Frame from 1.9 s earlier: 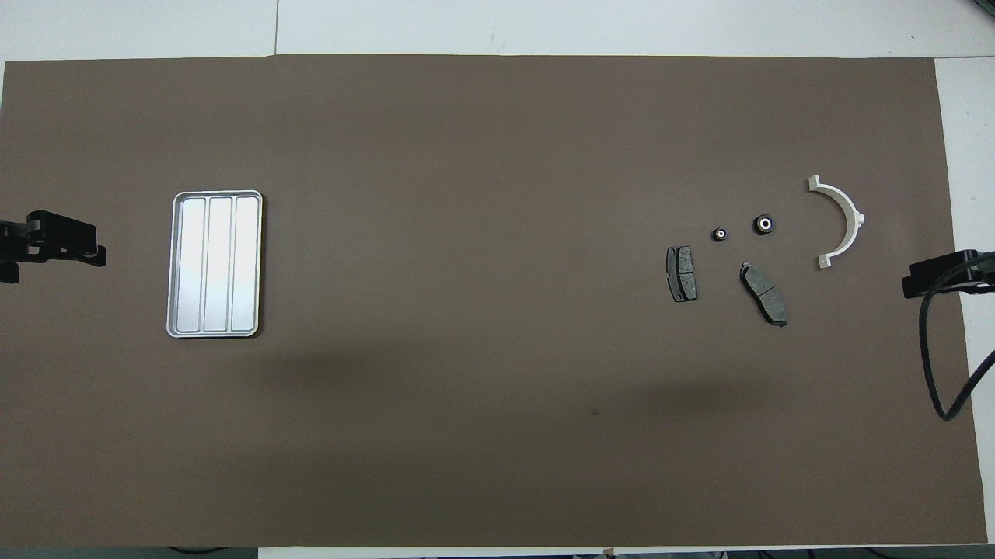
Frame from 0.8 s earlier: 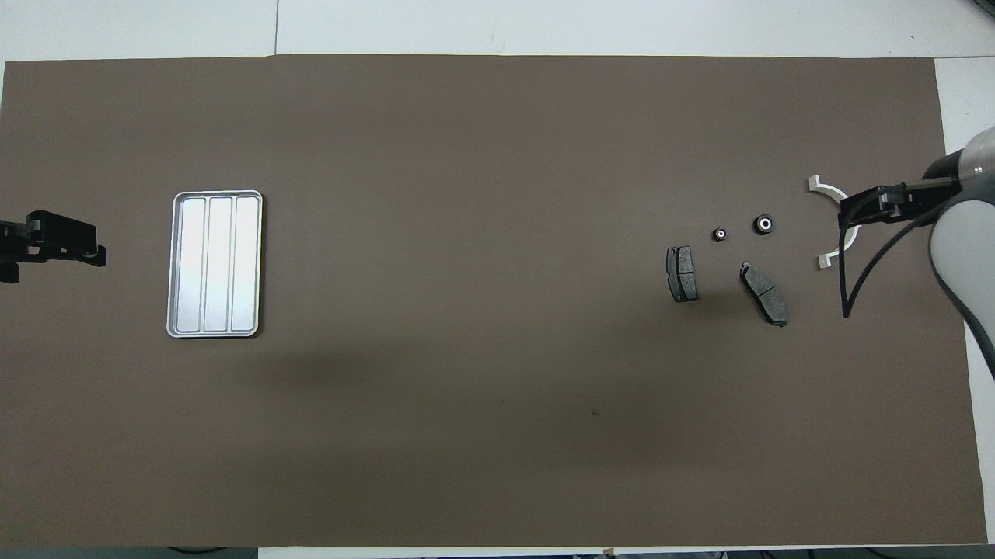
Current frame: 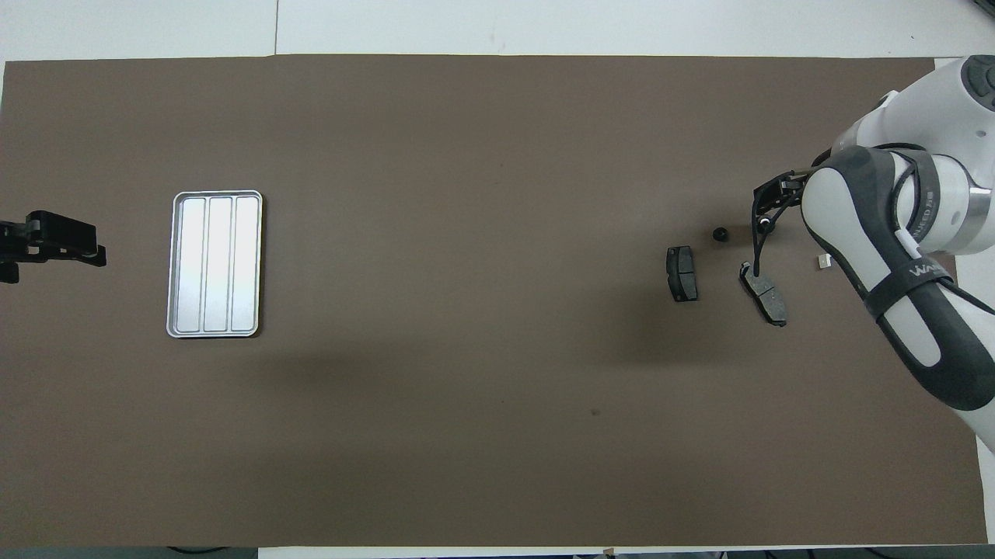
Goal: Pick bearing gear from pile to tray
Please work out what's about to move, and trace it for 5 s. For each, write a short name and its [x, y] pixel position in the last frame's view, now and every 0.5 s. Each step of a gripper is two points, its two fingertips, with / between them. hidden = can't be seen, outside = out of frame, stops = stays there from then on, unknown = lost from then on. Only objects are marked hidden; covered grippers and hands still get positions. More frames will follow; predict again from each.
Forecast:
robot's left gripper: [95, 256]/[12, 272] [95, 256]/[12, 272] [95, 256]/[12, 272] [95, 256]/[12, 272] [95, 256]/[12, 272] [95, 256]/[12, 272] [95, 256]/[12, 272] [95, 256]/[12, 272] [97, 256]/[14, 271] [103, 259]/[20, 275] [158, 267]/[82, 300]
robot's right gripper: [815, 204]/[759, 208] [793, 210]/[743, 215] [787, 219]/[741, 225] [772, 223]/[751, 226] [765, 222]/[746, 226] [739, 192]/[716, 194] [616, 214]/[591, 213] [515, 261]/[490, 259] [477, 286]/[454, 286] [481, 289]/[461, 290] [488, 293]/[468, 294]

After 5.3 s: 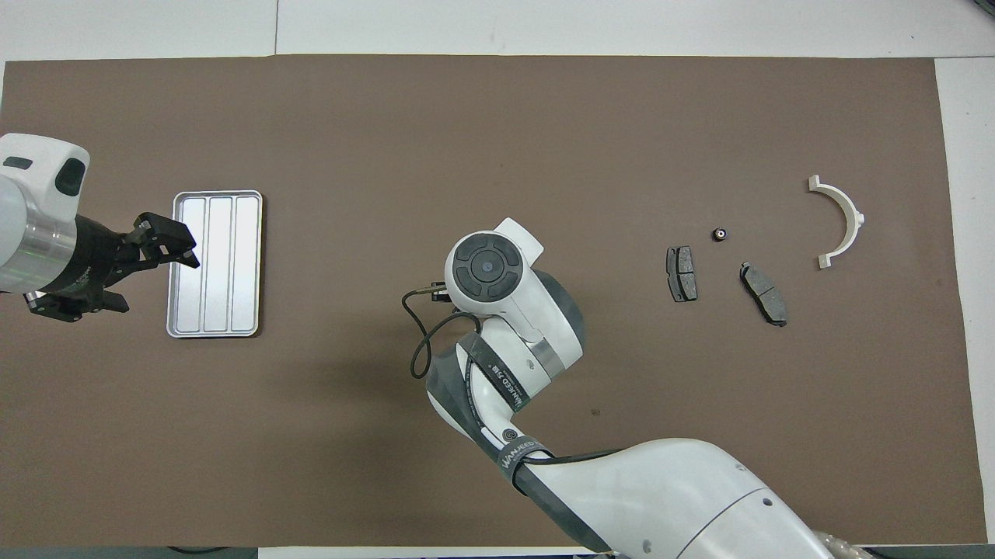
larger black bearing gear: hidden [477, 292] [477, 292] hidden hidden hidden hidden hidden hidden [263, 276] [202, 279]
robot's left gripper: [190, 259]/[124, 301] [258, 250]/[208, 299] [377, 249]/[335, 296] [480, 259]/[439, 295] [489, 263]/[449, 298] [489, 272]/[454, 304] [489, 275]/[458, 304] [480, 284]/[465, 298] [401, 265]/[384, 278] [267, 275]/[246, 286] [211, 268]/[191, 278]
robot's right gripper: [494, 292]/[464, 294] [540, 259]/[484, 261] [670, 190]/[610, 197] [748, 190]/[692, 201] [754, 212]/[704, 222] [746, 225]/[699, 235] [752, 223]/[705, 235] [752, 224]/[705, 237] [734, 225]/[689, 238] stops

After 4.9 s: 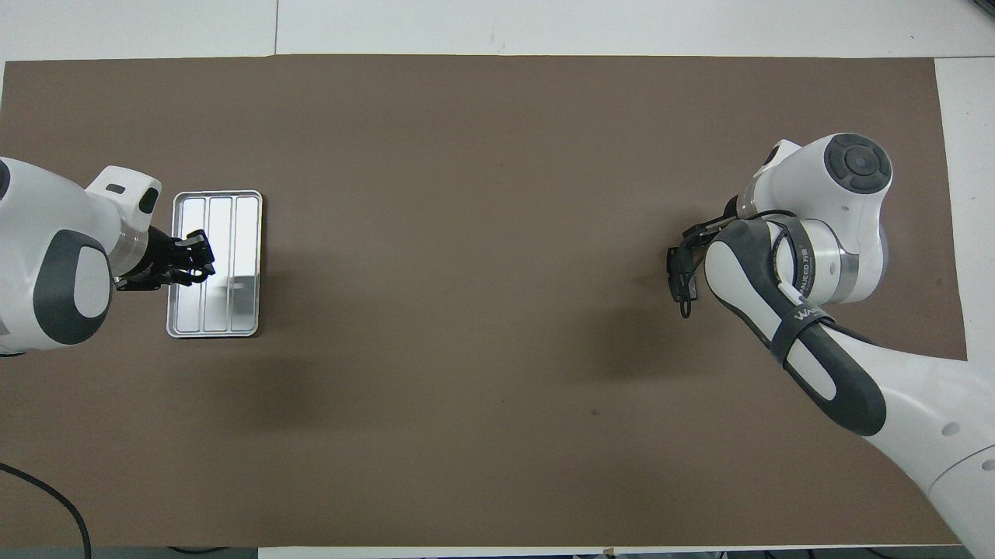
larger black bearing gear: [199, 275] [208, 290] [207, 295] [210, 297] [210, 297] [210, 297] [210, 297] [210, 297] [210, 297] hidden hidden
robot's left gripper: [206, 267]/[186, 277] [215, 282]/[196, 292] [213, 287]/[194, 297] [216, 289]/[198, 300] [223, 282]/[185, 302] [219, 261]/[169, 288] [231, 257]/[180, 285] [255, 256]/[205, 286] [272, 254]/[224, 286] [301, 249]/[254, 283] [321, 247]/[276, 284]
robot's right gripper: [733, 230]/[692, 241] [736, 232]/[706, 241] [727, 234]/[715, 238] [715, 225]/[701, 228] [616, 225]/[600, 227] [498, 288]/[482, 291] [463, 309]/[449, 312] [470, 309]/[456, 311] [469, 308]/[456, 311] [485, 305]/[440, 313] [533, 258]/[474, 262]

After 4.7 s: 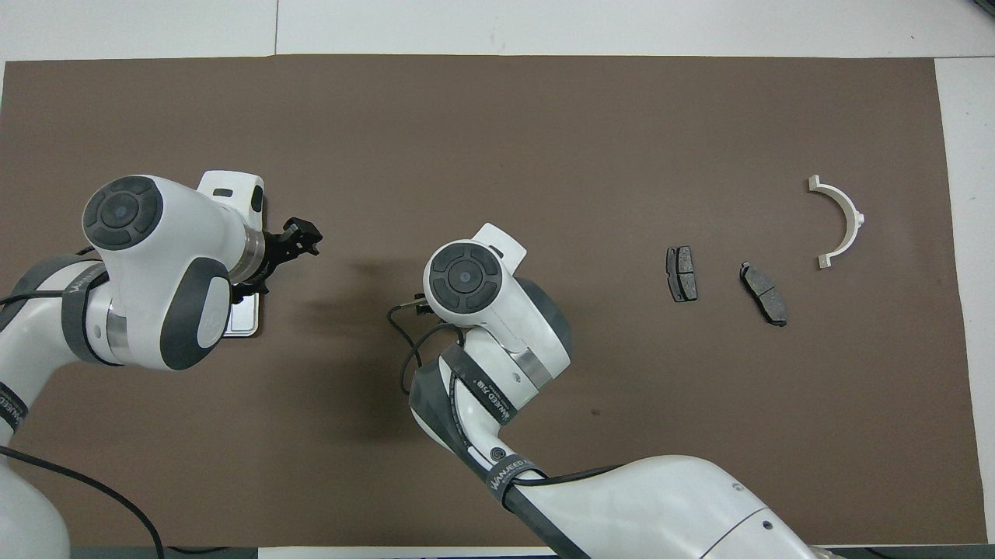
smaller black bearing gear: hidden [460, 307] [460, 307] hidden hidden hidden hidden hidden hidden [223, 252] [215, 240]
robot's left gripper: [309, 248]/[264, 283] [346, 246]/[303, 284] [449, 242]/[406, 278] [472, 262]/[430, 295] [473, 280]/[438, 306] [474, 287]/[439, 312] [469, 297]/[451, 311] [449, 299]/[438, 307] [315, 269]/[303, 277] [219, 244]/[206, 252] [217, 233]/[205, 240]
robot's right gripper: [496, 295]/[442, 303] [579, 226]/[517, 228] [767, 197]/[696, 204] [889, 237]/[812, 241] [943, 243]/[863, 246] [983, 244]/[898, 246] [993, 246]/[907, 247] stops

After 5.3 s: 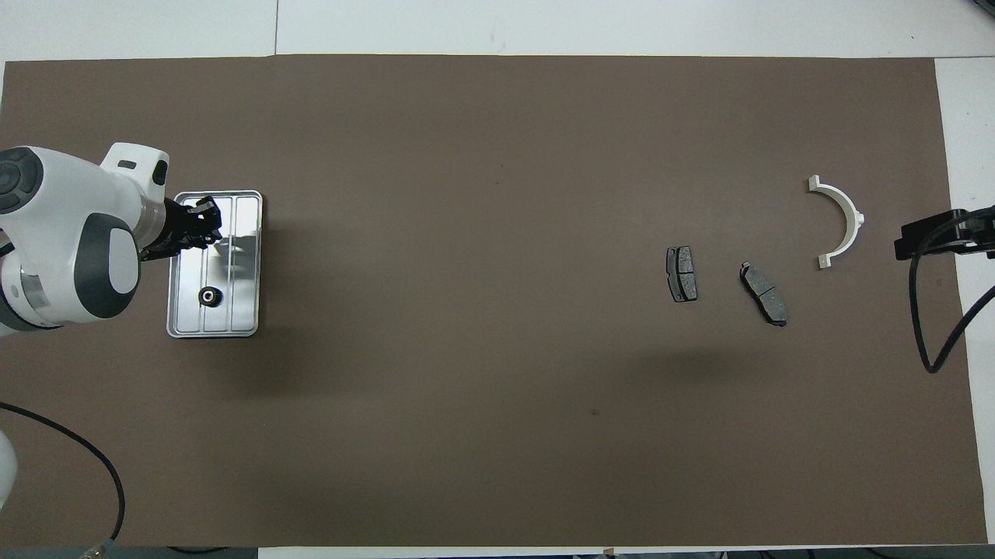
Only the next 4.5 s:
robot's left gripper: [213, 232]/[201, 239] [223, 237]/[211, 245] [232, 232]/[200, 252] [200, 218]/[146, 250] [130, 248]/[62, 286] [100, 266]/[27, 297] [105, 256]/[32, 284] [126, 254]/[52, 279] [125, 253]/[52, 278] [121, 247]/[46, 270]

